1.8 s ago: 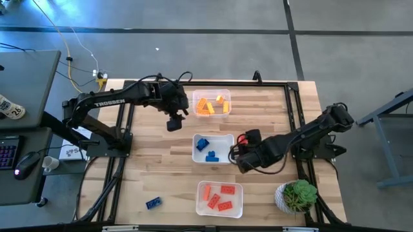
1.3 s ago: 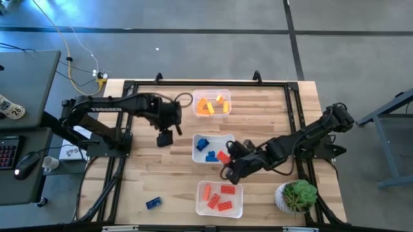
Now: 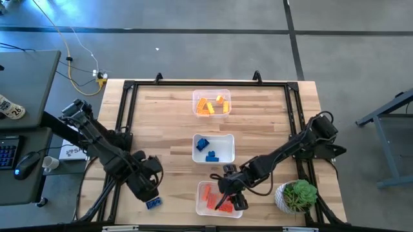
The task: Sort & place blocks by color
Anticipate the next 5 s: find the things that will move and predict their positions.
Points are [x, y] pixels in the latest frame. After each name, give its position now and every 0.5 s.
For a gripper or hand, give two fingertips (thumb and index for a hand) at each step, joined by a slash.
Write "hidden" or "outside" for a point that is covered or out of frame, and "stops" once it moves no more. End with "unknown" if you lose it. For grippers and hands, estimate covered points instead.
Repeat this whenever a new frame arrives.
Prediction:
red block: [223, 200] [226, 201] [228, 202] [228, 202] [229, 201] [232, 197] [234, 193] stops
long blue block: [154, 203] hidden hidden hidden hidden hidden hidden [192, 155] [204, 145] [199, 151] [199, 152]
robot's left gripper: [152, 173]/[156, 183] [147, 184]/[151, 194] [153, 196]/[156, 207] [151, 197]/[155, 208] [155, 195]/[157, 204] [157, 195]/[158, 199] [171, 180]/[171, 185] [194, 153]/[194, 158] [204, 141]/[204, 148] [205, 132]/[205, 141] [186, 121]/[186, 130]
robot's right gripper: [227, 199]/[224, 187] [227, 199]/[224, 187] [227, 199]/[225, 187] [228, 198]/[226, 186] [229, 197]/[227, 185] [228, 192]/[227, 180] [225, 186]/[225, 174] [219, 165]/[221, 152] [215, 155]/[221, 144] [214, 147]/[221, 138] [210, 143]/[217, 133]

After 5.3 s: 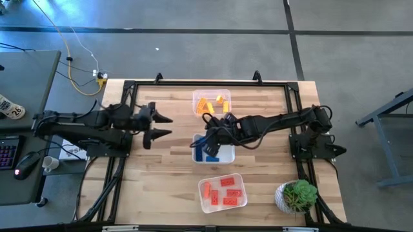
robot's left gripper: [174, 121]/[173, 130] [166, 125]/[165, 134] [167, 127]/[167, 135] [167, 126]/[168, 133] [166, 121]/[168, 129] stops
robot's right gripper: [207, 138]/[213, 128] [207, 136]/[213, 126] [225, 128]/[231, 118] [251, 109]/[257, 99] [264, 119]/[270, 111] [264, 124]/[268, 117] [264, 124]/[268, 117] [258, 132]/[262, 125] stops

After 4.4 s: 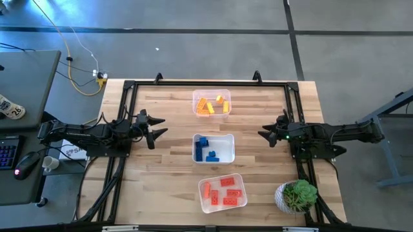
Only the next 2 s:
human hand: outside outside outside [2, 169]/[14, 159] [14, 167]/[27, 157]

